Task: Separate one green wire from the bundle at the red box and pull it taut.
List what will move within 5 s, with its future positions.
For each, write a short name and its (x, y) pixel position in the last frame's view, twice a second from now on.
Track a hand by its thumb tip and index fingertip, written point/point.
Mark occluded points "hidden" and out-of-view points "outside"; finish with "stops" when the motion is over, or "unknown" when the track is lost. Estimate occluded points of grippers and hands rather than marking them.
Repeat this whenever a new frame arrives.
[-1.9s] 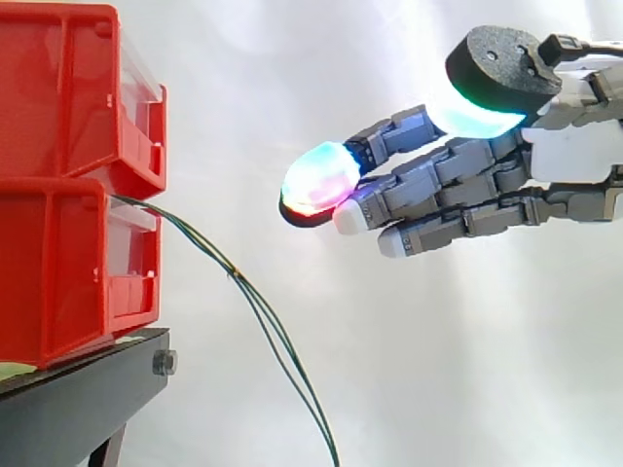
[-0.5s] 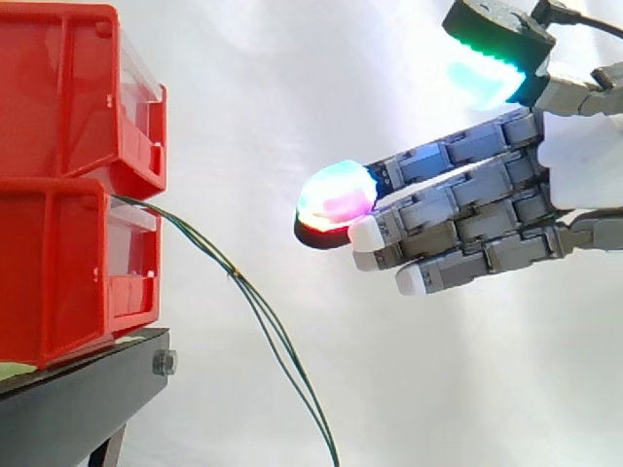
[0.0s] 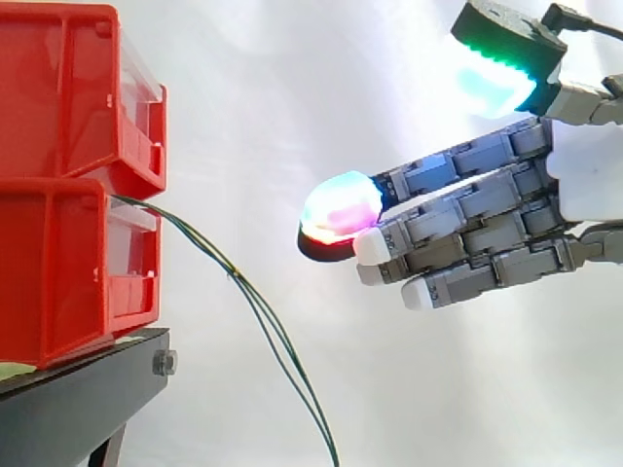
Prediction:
green wire: (259, 300) (259, 300) (259, 300) (259, 300) (259, 300) (259, 300) (263, 300) (266, 300) (268, 300) (281, 294) (293, 289)
green wire bundle: (254, 303) (254, 303) (254, 303) (254, 303) (254, 303) (254, 303) (260, 303) (263, 303) (265, 303) (276, 298) (288, 294)
five-fingered robot hand: (465, 90)/(321, 214) (430, 210)/(307, 326) (396, 324)/(288, 415) (330, 320)/(219, 420) (309, 298)/(204, 418) (298, 267)/(200, 398) (280, 243)/(199, 360) (275, 236)/(204, 341) (274, 233)/(210, 327) (270, 223)/(210, 299) (268, 216)/(213, 277)

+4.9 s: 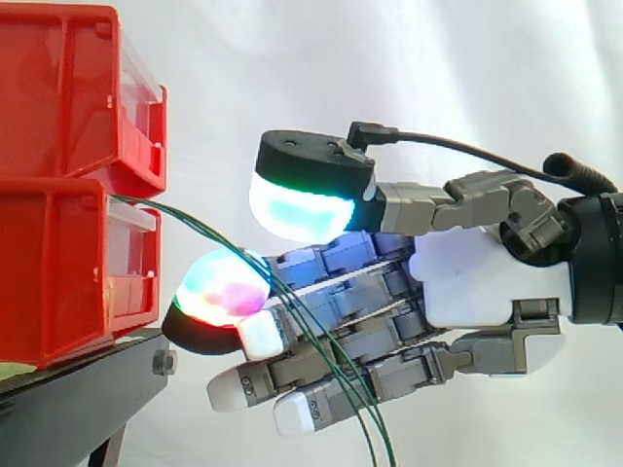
green wire: (289, 291) (311, 284) (327, 278) (326, 277) (334, 275) (363, 249) (358, 243) (368, 247) (379, 240) (384, 233) (370, 235)
green wire bundle: (283, 296) (307, 286) (324, 277) (323, 279) (331, 277) (360, 251) (349, 243) (364, 249) (368, 242) (374, 235) (366, 239)
five-fingered robot hand: (268, 215)/(210, 280) (269, 218)/(223, 263) (273, 226)/(234, 249) (276, 232)/(241, 253) (284, 223)/(253, 255) (294, 181)/(269, 227) (296, 191)/(283, 222) (303, 184)/(288, 230) (309, 200)/(299, 220) (315, 193)/(296, 213) (290, 161)/(284, 218)

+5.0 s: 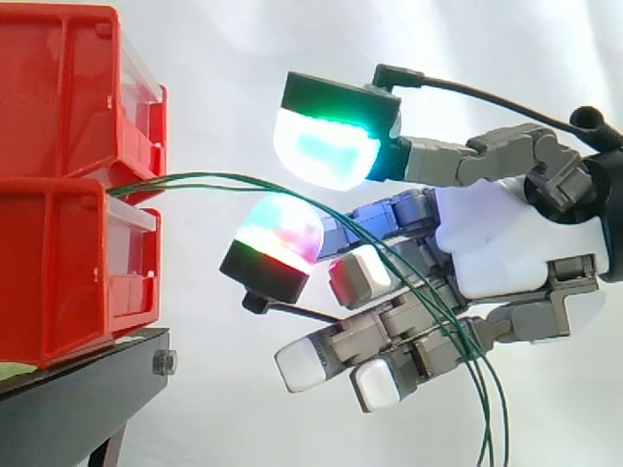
green wire: (370, 235) (368, 236) (368, 238) (381, 229) (394, 220) (410, 209) (414, 204) (407, 207) (405, 210) (404, 212) (401, 215)
green wire bundle: (366, 239) (360, 241) (357, 248) (368, 242) (378, 234) (390, 223) (393, 217) (388, 220) (387, 222) stops
five-fingered robot hand: (290, 161)/(284, 218) (297, 178)/(285, 217) (306, 197)/(287, 216) (305, 185)/(289, 205) (305, 171)/(293, 195) (306, 149)/(305, 186) (308, 138)/(311, 183) (306, 148)/(310, 187) (305, 150)/(310, 190) (307, 150)/(310, 191) (309, 157)/(311, 192)

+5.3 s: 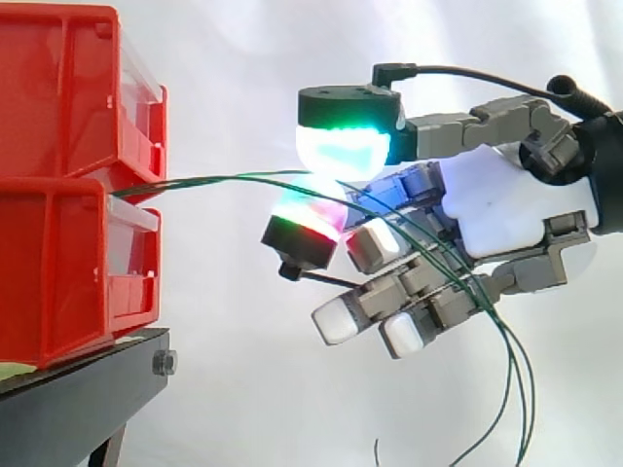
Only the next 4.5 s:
green wire: (407, 219) (428, 230) (356, 270) (375, 232) (415, 203) (396, 262) (409, 157) (411, 151) stops
green wire bundle: (388, 224) (413, 236) (337, 258) (359, 237) (360, 241) (325, 255) (311, 234) (317, 234) stops
five-fingered robot hand: (313, 161)/(315, 196) (356, 190)/(360, 223) (359, 263)/(347, 288) (355, 210)/(344, 237) (412, 193)/(409, 225) (446, 257)/(444, 284) (422, 154)/(409, 179) (422, 148)/(408, 174) stops

